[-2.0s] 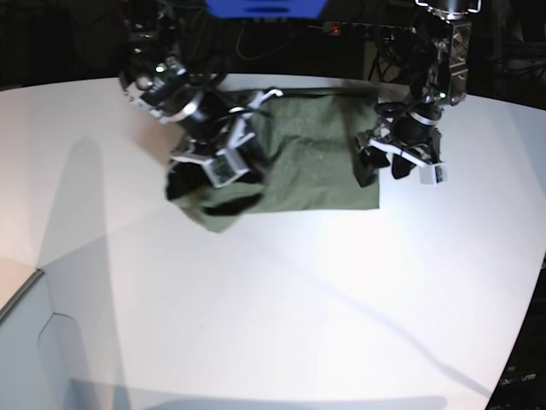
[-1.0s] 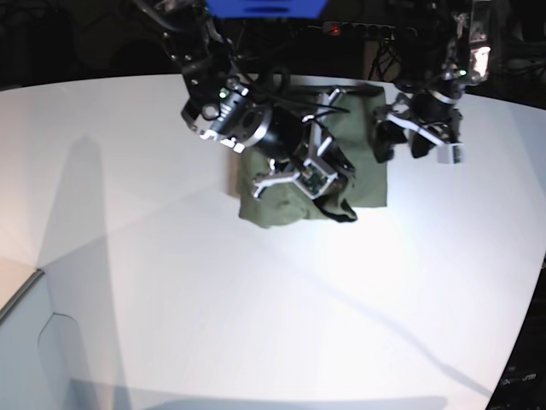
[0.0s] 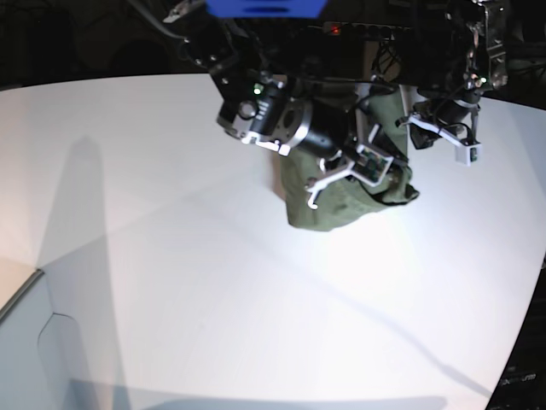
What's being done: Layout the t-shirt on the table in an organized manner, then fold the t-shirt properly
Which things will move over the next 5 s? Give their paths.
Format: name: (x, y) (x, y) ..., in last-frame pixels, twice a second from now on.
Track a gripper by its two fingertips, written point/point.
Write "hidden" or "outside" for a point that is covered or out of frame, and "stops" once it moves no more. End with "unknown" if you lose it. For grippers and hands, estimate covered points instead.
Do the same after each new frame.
robot's left gripper: (419, 144)/(419, 144) (419, 145)/(419, 145) (438, 148)/(438, 148) (452, 155)/(452, 155) (453, 156)/(453, 156) (462, 153)/(462, 153) (464, 153)/(464, 153) (473, 153)/(465, 156) (475, 156)/(453, 168) (404, 174)/(383, 182) (403, 168)/(379, 177)
robot's right gripper: (403, 160)/(401, 164) (403, 171)/(401, 175) (391, 146)/(386, 157) (391, 165)/(372, 194) (373, 116)/(355, 143) (362, 118)/(345, 143) (378, 125)/(376, 127) (398, 89)/(393, 103) (356, 150)/(334, 179) (335, 160)/(311, 187) (327, 154)/(304, 181)

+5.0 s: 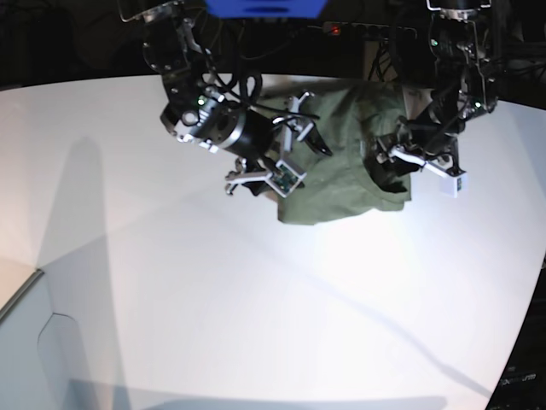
green t-shirt: (340, 151) (340, 151) (340, 151) (367, 151) (370, 149) (376, 148) (381, 146) stops
robot's left gripper: (403, 168)/(379, 177) (401, 159)/(378, 168) (390, 164)/(389, 165) (424, 161)/(423, 162) (420, 143)/(419, 143) (429, 141)/(427, 142) (440, 134)/(426, 144) (450, 146)/(436, 157) (448, 129)/(434, 140) (464, 128)/(452, 142) (444, 126)/(432, 139)
robot's right gripper: (327, 154)/(304, 181) (327, 156)/(304, 182) (327, 156)/(304, 183) (326, 156)/(303, 183) (326, 156)/(303, 182) (326, 156)/(303, 182) (327, 155)/(304, 182) (328, 159)/(304, 186) (328, 160)/(304, 186) (327, 165)/(304, 192) (327, 165)/(304, 192)

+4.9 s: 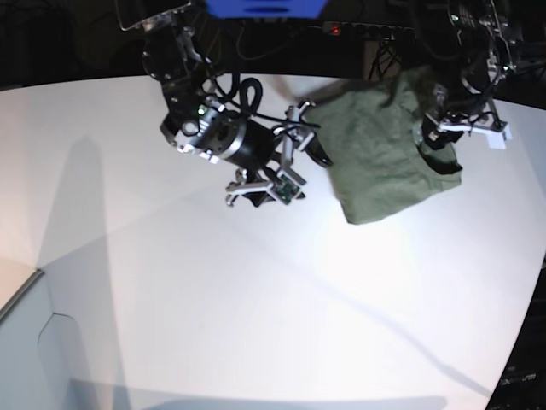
green t-shirt: (385, 144) (375, 149) (322, 161) (278, 161) (263, 168) (261, 156) (263, 149) stops
robot's left gripper: (445, 126)/(433, 139) (430, 140)/(426, 142) (372, 191)/(368, 190) (293, 215)/(290, 211) (253, 212)/(252, 207) (252, 215)/(251, 201) (258, 220)/(255, 194) (266, 242)/(261, 217) (354, 297)/(335, 279) (458, 196)/(458, 196) (455, 139)/(455, 139)
robot's right gripper: (327, 165)/(304, 192) (316, 171)/(292, 197) (206, 223)/(176, 236) (112, 217)/(82, 218) (89, 206)/(61, 203) (90, 206)/(62, 203) (105, 207)/(76, 206) (109, 207)/(80, 206) (143, 205)/(142, 205) (227, 137)/(226, 137) (234, 114)/(233, 114)

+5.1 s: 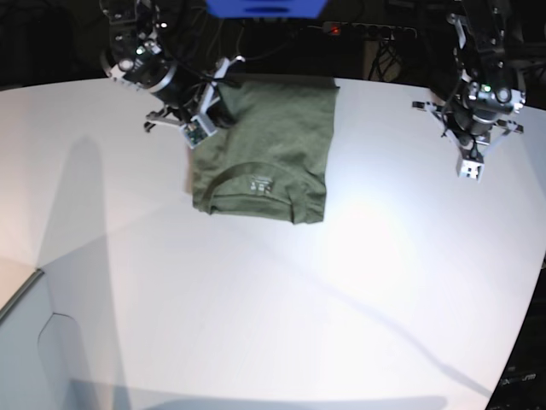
robot's left gripper: (455, 134)/(455, 134) (445, 94)/(445, 94) (444, 90)/(443, 90) (444, 92)/(444, 92) (435, 63)/(435, 63) (409, 15)/(409, 15) (374, 2)/(374, 2) (380, 20)/(379, 20) (369, 30)/(369, 30) (376, 30)/(375, 30) (380, 28)/(380, 28)
robot's right gripper: (230, 121)/(229, 122) (227, 127)/(226, 127) (224, 140)/(224, 140) (207, 161)/(206, 162) (198, 77)/(197, 78) (178, 18)/(177, 18) (182, 7)/(181, 7) (157, 21)/(156, 21) (165, 30)/(165, 30) (173, 31)/(172, 31) (156, 33)/(155, 33)

